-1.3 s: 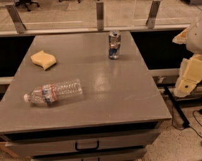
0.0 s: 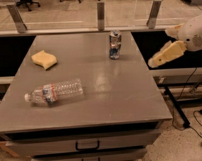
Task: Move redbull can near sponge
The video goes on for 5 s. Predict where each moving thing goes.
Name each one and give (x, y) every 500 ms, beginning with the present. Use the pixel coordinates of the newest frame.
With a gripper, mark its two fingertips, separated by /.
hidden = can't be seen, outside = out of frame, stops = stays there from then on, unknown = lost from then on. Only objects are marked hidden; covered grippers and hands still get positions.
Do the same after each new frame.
blue and silver Red Bull can: (115, 45) (115, 45) (115, 45) (115, 45) (115, 45) (115, 45) (114, 45) (111, 44) (98, 37) (96, 36) (92, 36)
robot gripper with yellow fingers: (150, 64)/(166, 31) (135, 55)/(153, 29) (128, 53)/(147, 29) (126, 55)/(144, 30) (119, 59)/(137, 33) (110, 57)/(129, 34) (104, 53)/(119, 37) (98, 48)/(108, 38) (86, 41)/(95, 31) (86, 38)/(91, 32) (82, 38)/(87, 32)

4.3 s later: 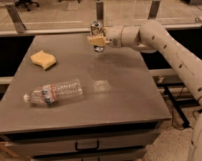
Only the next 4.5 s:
blue and silver Red Bull can: (98, 36) (94, 36) (86, 37) (78, 39) (69, 41) (64, 44) (62, 48) stops
robot gripper with yellow fingers: (88, 38)/(93, 32) (83, 38)/(89, 32) (76, 39)/(82, 33) (67, 41)/(73, 35) (58, 42)/(64, 36) (53, 46)/(60, 40) (51, 51)/(58, 43) (53, 57)/(65, 38) (55, 63)/(71, 33) (63, 58)/(80, 26)

